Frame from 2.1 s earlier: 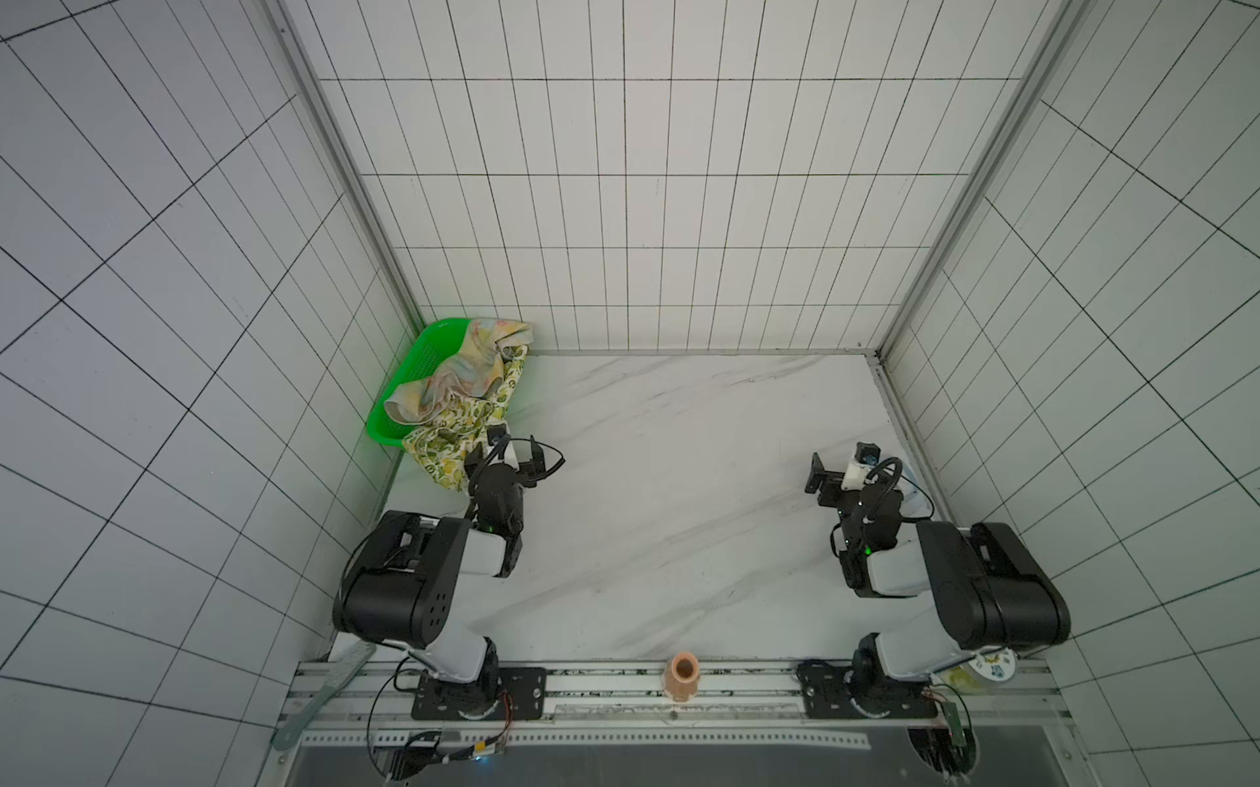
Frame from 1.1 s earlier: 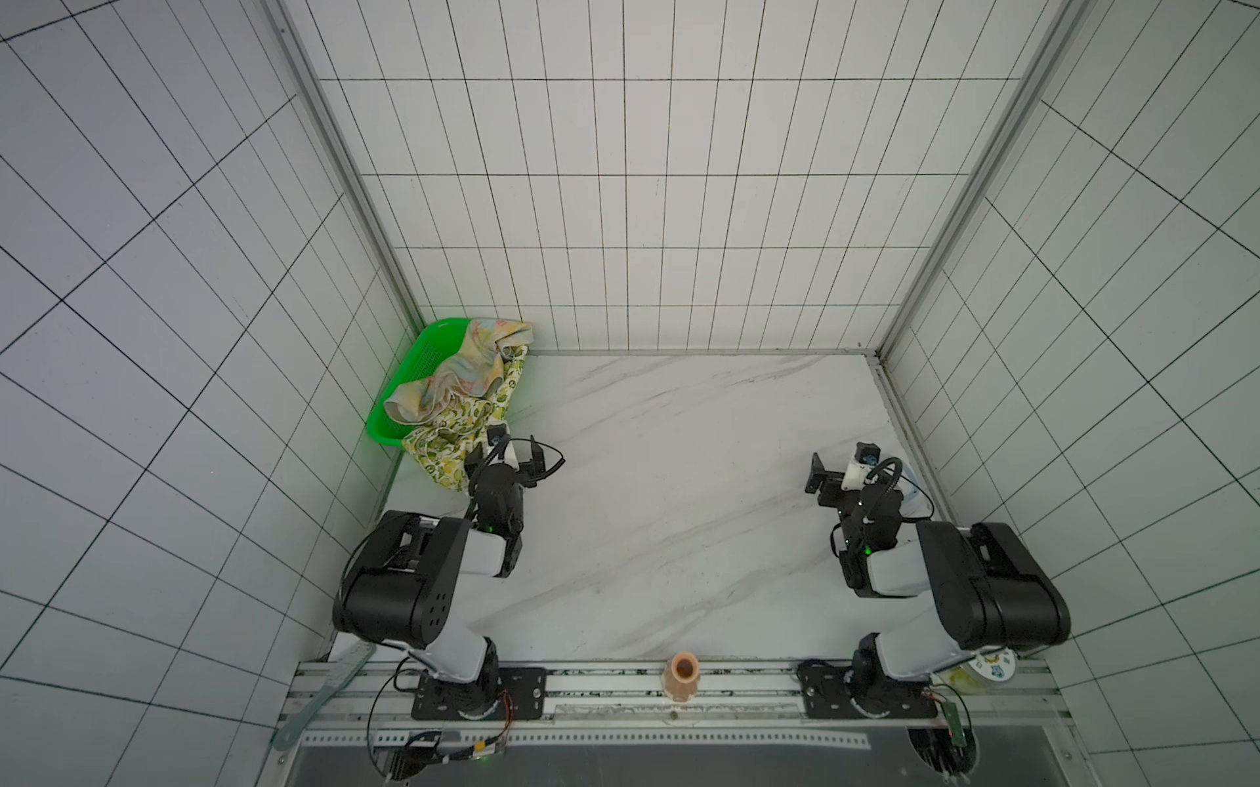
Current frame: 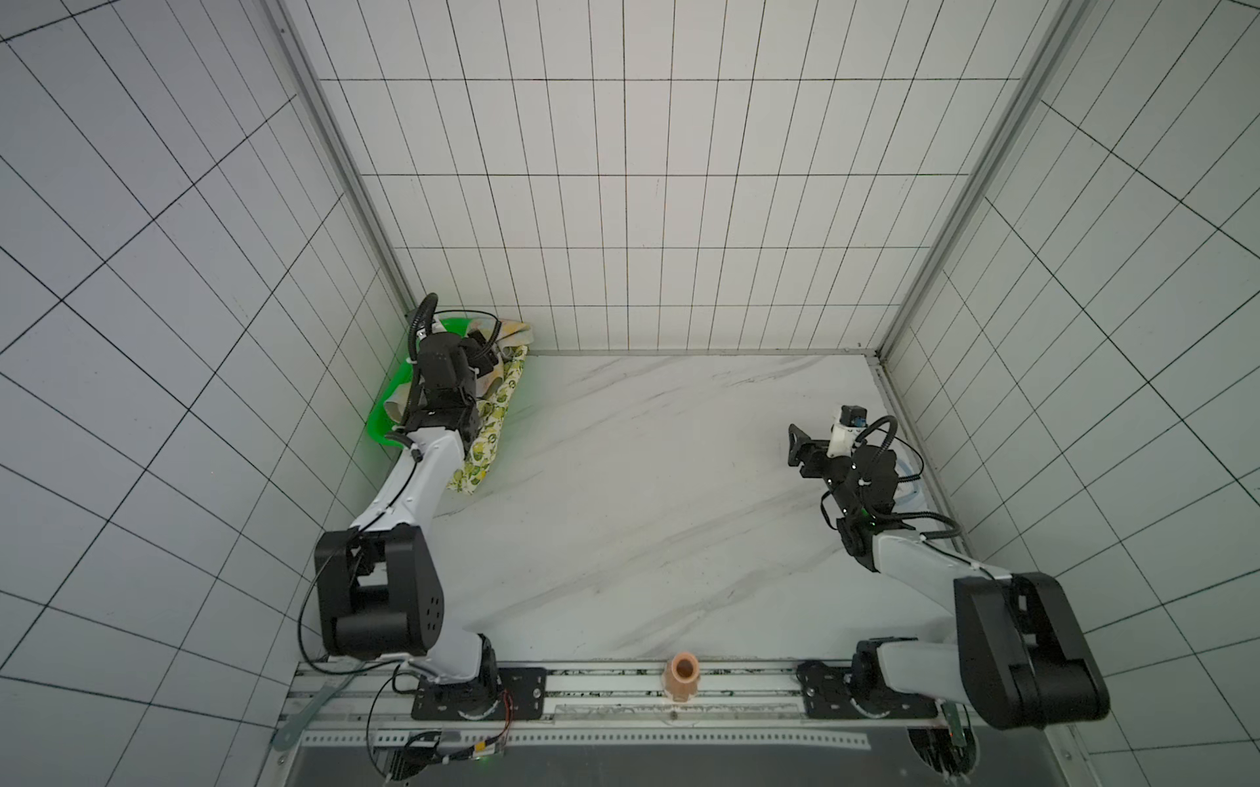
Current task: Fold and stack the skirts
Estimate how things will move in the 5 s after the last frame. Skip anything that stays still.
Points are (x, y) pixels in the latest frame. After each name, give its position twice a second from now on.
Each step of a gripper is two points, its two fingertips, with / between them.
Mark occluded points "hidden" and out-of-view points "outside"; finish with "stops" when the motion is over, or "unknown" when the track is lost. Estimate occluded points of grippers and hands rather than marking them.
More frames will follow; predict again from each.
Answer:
pastel floral skirt: (461, 370) (461, 370) (461, 370) (459, 359) (457, 348) (428, 318) (507, 325) (658, 354) (649, 456) (648, 474) (648, 474)
robot's left gripper: (440, 351)/(476, 333) (421, 378)/(450, 358) (430, 378)/(456, 361) (444, 370)/(445, 369) (402, 292)/(403, 291) (353, 172)/(354, 171) (475, 134)/(476, 134) (599, 255)/(599, 254) (600, 456)/(612, 450) (580, 493)/(601, 485) (584, 516)/(603, 508)
robot's right gripper: (792, 425)/(832, 428) (781, 415)/(819, 418) (781, 413)/(818, 416) (779, 408)/(815, 411) (783, 394)/(819, 398) (786, 384)/(821, 387) (793, 377)/(828, 380) (815, 377)/(850, 379) (736, 454)/(765, 452) (712, 487)/(742, 486) (683, 468)/(702, 465)

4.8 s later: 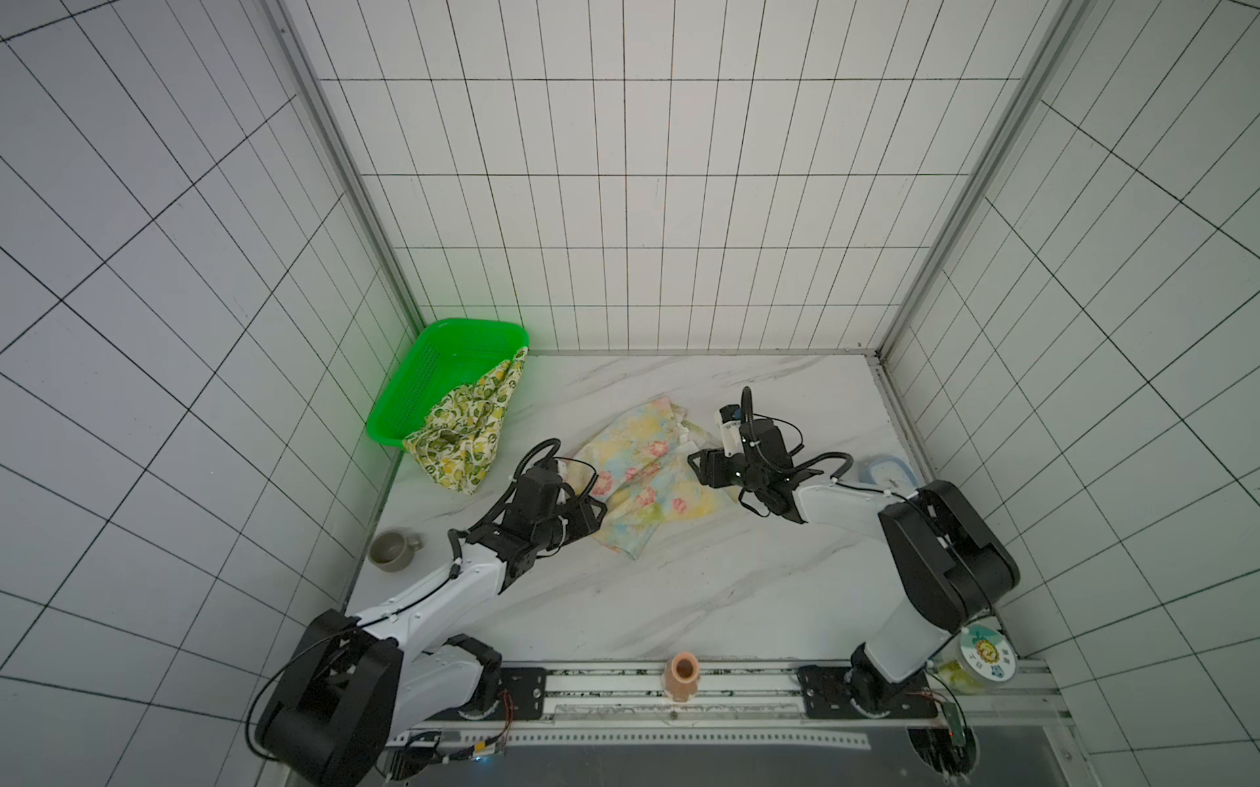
pastel floral skirt: (648, 474) (648, 474) (648, 474) (646, 469) (682, 419) (684, 408) (688, 412) (709, 418) (716, 420) (708, 429) (687, 458)
robot's left gripper: (586, 517)/(605, 508) (583, 517)/(601, 509) (580, 516)/(598, 508) (572, 514)/(589, 506) (574, 502)/(588, 497) (616, 511)/(637, 510) (633, 498)/(634, 498) (615, 487)/(642, 485) (619, 460)/(651, 460) (637, 453)/(638, 453) (650, 454)/(650, 454)
robot's right gripper: (689, 459)/(712, 456) (677, 474)/(693, 471) (668, 461)/(689, 455) (680, 445)/(681, 444) (691, 334)/(693, 333) (685, 319)/(686, 319) (712, 320)/(714, 320) (731, 342)/(733, 342) (724, 353)/(725, 353) (730, 358)/(731, 358) (754, 358)/(768, 362)

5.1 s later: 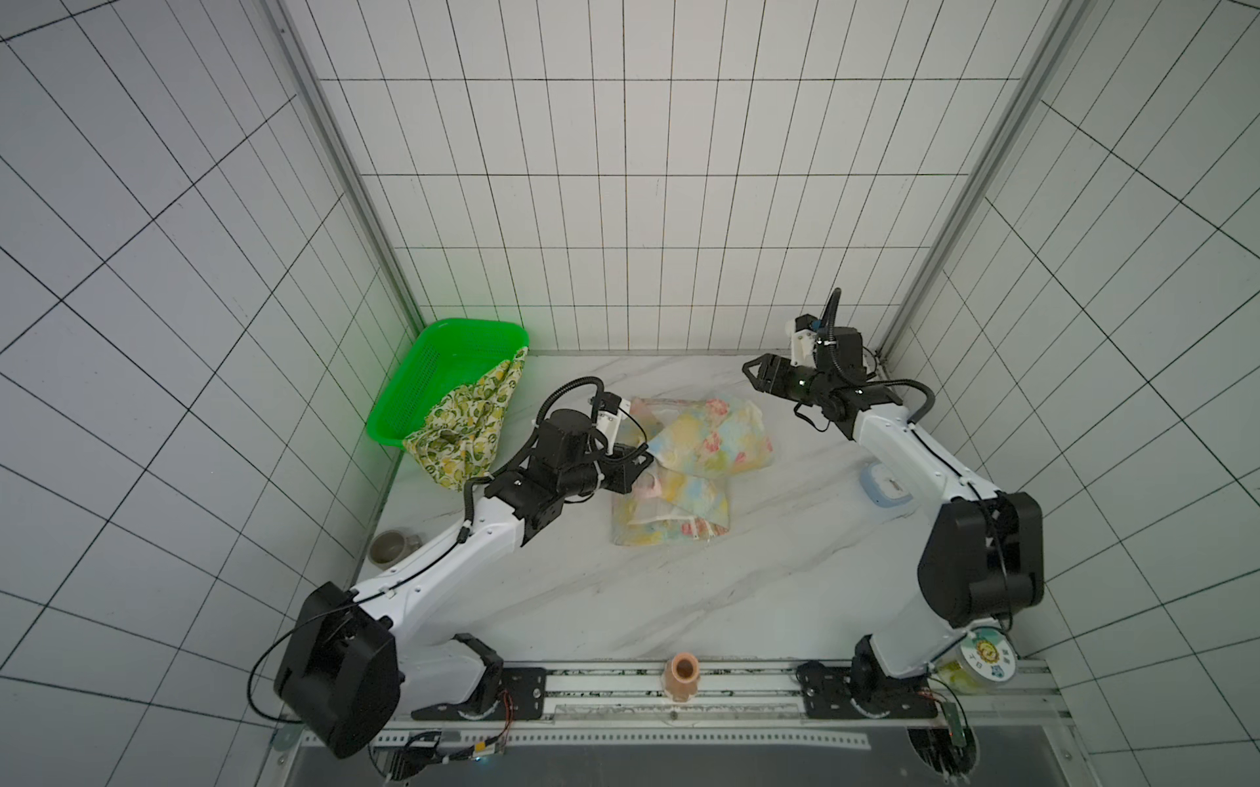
pastel floral skirt: (683, 464) (656, 476) (656, 476) (658, 475) (662, 474) (673, 472) (681, 470) (681, 470) (681, 470) (678, 470) (670, 468)
robot's left gripper: (651, 456)/(651, 457) (638, 465)/(643, 463) (601, 473)/(620, 468) (591, 533)/(611, 530) (593, 536)/(614, 534) (595, 524)/(615, 522) stops
robot's right gripper: (744, 367)/(767, 374) (704, 456)/(729, 457) (696, 512)/(720, 508) (687, 536)/(708, 532) (703, 528)/(705, 527) (711, 517)/(713, 517) (703, 541)/(722, 535) (665, 524)/(688, 513) (670, 511)/(689, 502) (681, 504)/(683, 503) (707, 464)/(709, 464)

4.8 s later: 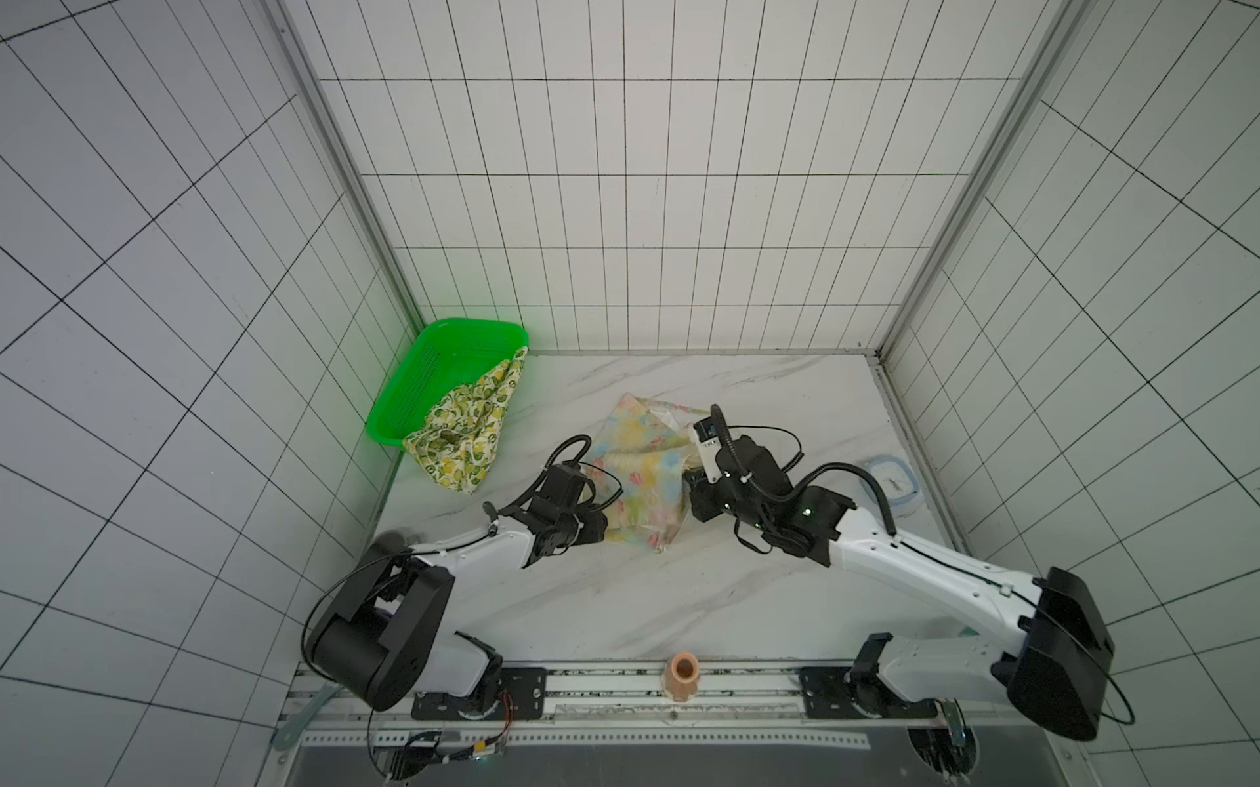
pastel floral skirt: (669, 468) (671, 467) (671, 463) (673, 458) (674, 459) (676, 462) (675, 458) (663, 444) (650, 430) (655, 385) (661, 377)
robot's left gripper: (587, 526)/(606, 523) (606, 521)/(631, 525) (631, 527)/(659, 539) (624, 506)/(653, 515) (596, 524)/(627, 530) (584, 542)/(608, 544) (599, 534)/(600, 534) (562, 424)/(563, 424) (533, 362)/(534, 362) (548, 313)/(549, 312) (562, 318)/(562, 318)
robot's right gripper: (689, 474)/(691, 473) (711, 464)/(713, 464) (710, 461)/(712, 460) (716, 454)/(717, 454) (722, 444)/(723, 445) (723, 442)/(724, 442) (728, 438)/(730, 438) (768, 410)/(769, 410) (793, 383)/(794, 383) (786, 337)/(788, 337) (786, 317)/(787, 317)

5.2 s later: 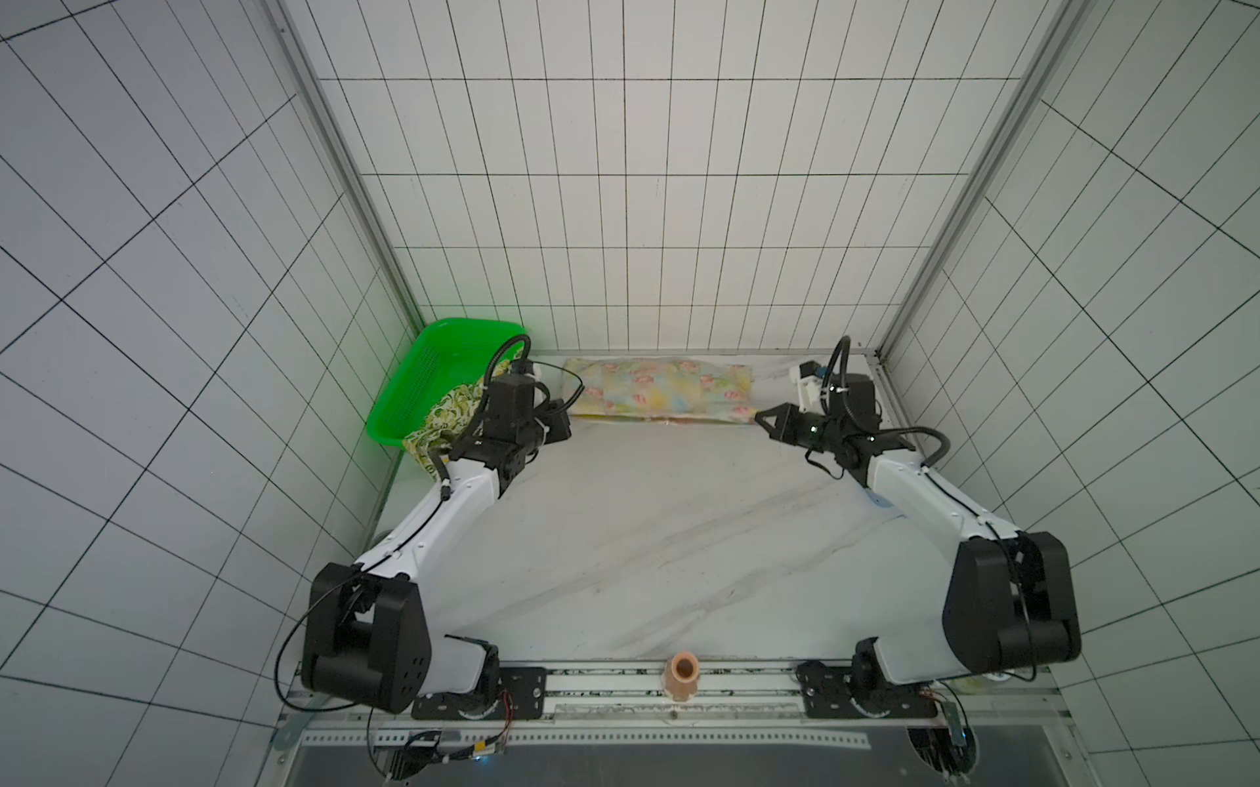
pastel floral skirt: (661, 392) (661, 454) (664, 468) stops
robot's left gripper: (560, 413)/(561, 413) (555, 509)/(567, 505) (561, 484)/(584, 480) (573, 509)/(594, 506) (608, 519)/(628, 518) (608, 499)/(626, 497) (619, 515)/(634, 514) (634, 544)/(650, 544) (588, 497)/(603, 492) (585, 495)/(598, 490) (574, 483)/(587, 477)
robot's right gripper: (759, 417)/(760, 417) (758, 484)/(768, 488) (745, 496)/(755, 500) (744, 500)/(752, 504) (761, 470)/(770, 475) (756, 446)/(767, 451) (763, 474)/(765, 475) (757, 459)/(758, 459) (696, 461)/(697, 461) (661, 534)/(662, 534) (657, 560)/(658, 559)

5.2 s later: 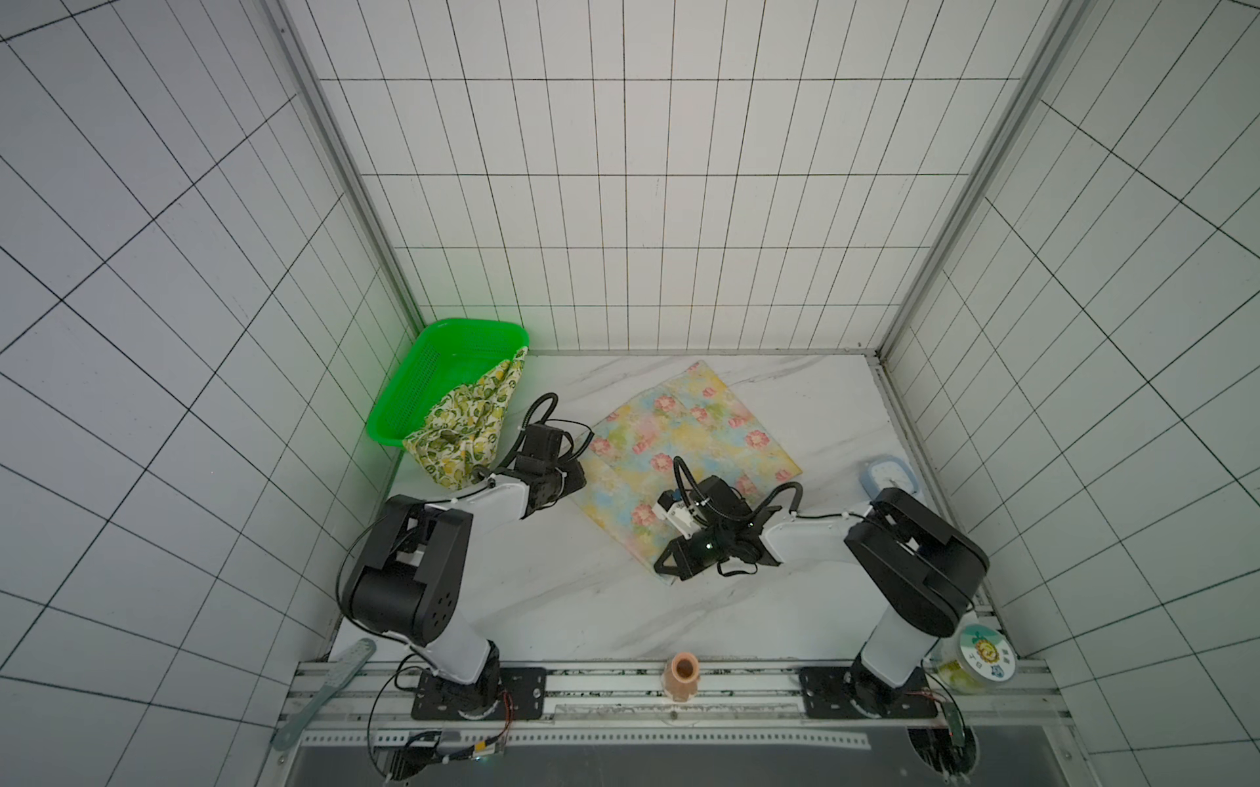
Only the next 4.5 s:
robot's left gripper: (569, 479)/(581, 473) (556, 479)/(568, 472) (546, 477)/(559, 469) (529, 486)/(552, 474) (538, 501)/(557, 489) (546, 496)/(554, 491) (544, 492)/(557, 484) (551, 491)/(552, 490) stops
robot's right gripper: (655, 570)/(657, 569) (656, 576)/(657, 575) (669, 585)/(670, 585) (680, 591)/(682, 591) (682, 591)/(683, 591) (682, 592)/(683, 591) (681, 593)/(683, 592) (678, 584)/(690, 578) (664, 577)/(679, 561) (665, 591)/(677, 576)

